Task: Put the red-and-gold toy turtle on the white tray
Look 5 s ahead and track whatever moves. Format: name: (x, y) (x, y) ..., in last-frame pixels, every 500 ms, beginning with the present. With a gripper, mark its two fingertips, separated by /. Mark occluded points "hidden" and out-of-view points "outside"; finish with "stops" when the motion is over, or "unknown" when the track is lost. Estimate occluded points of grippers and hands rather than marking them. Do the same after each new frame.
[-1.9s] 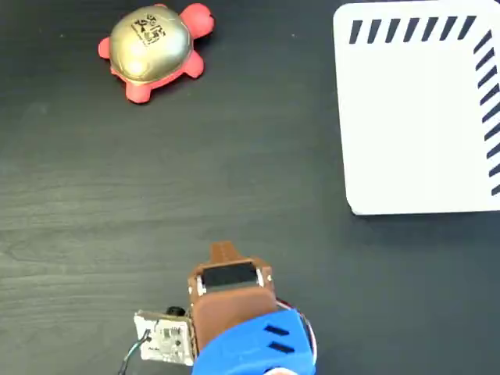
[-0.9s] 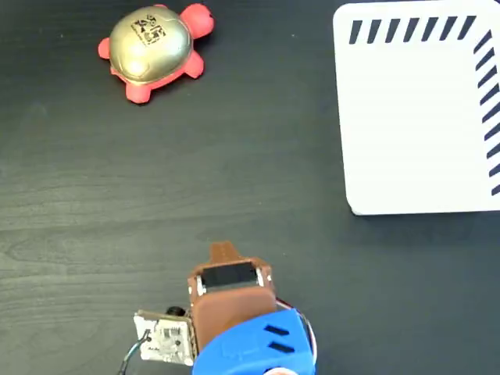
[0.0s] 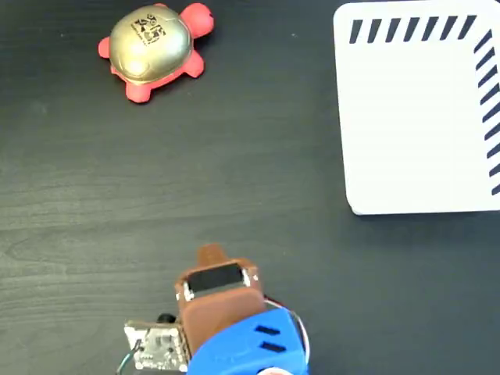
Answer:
robot gripper: (209, 246)/(211, 252) (203, 182)/(205, 189) (178, 70)/(180, 79) (149, 39)/(154, 54) (140, 21)/(150, 55) (147, 17)/(163, 74) (148, 17)/(169, 88) (151, 16)/(175, 96) stops

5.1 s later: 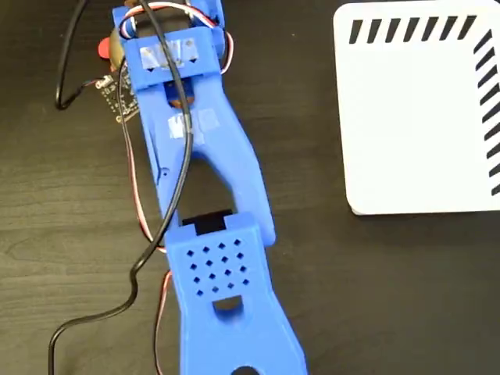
red-and-gold toy turtle: (155, 52) (155, 52) (156, 51) (159, 48) (169, 36) (183, 17) (298, 47) (419, 81) (436, 86) (426, 84) (415, 82)
robot gripper: (148, 16)/(177, 99) (144, 16)/(171, 94) (144, 16)/(166, 80) (147, 13)/(169, 77) (157, 5)/(179, 68) (172, 0)/(192, 52) (295, 21)/(298, 83) (425, 44)/(411, 117) (446, 48)/(428, 122) (438, 48)/(421, 120) (431, 48)/(413, 117)

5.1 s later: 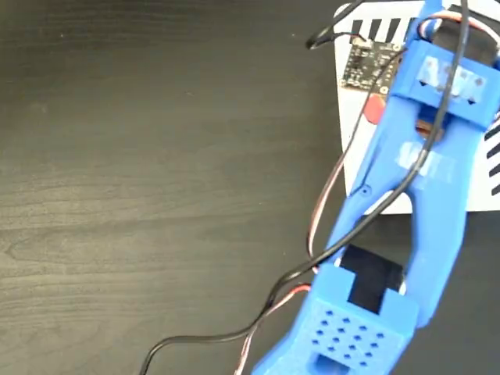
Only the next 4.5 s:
red-and-gold toy turtle: (414, 82) (407, 93) (404, 97) (403, 97) hidden hidden hidden (403, 97) stops
robot gripper: (430, 48)/(412, 117) (430, 47)/(414, 125) (430, 47)/(414, 128) (433, 35)/(418, 114) (419, 8)/(404, 62) (360, 64)/(349, 100) (287, 151)/(283, 172) (219, 234)/(220, 241) (216, 245)/(217, 252) (222, 247)/(223, 253)

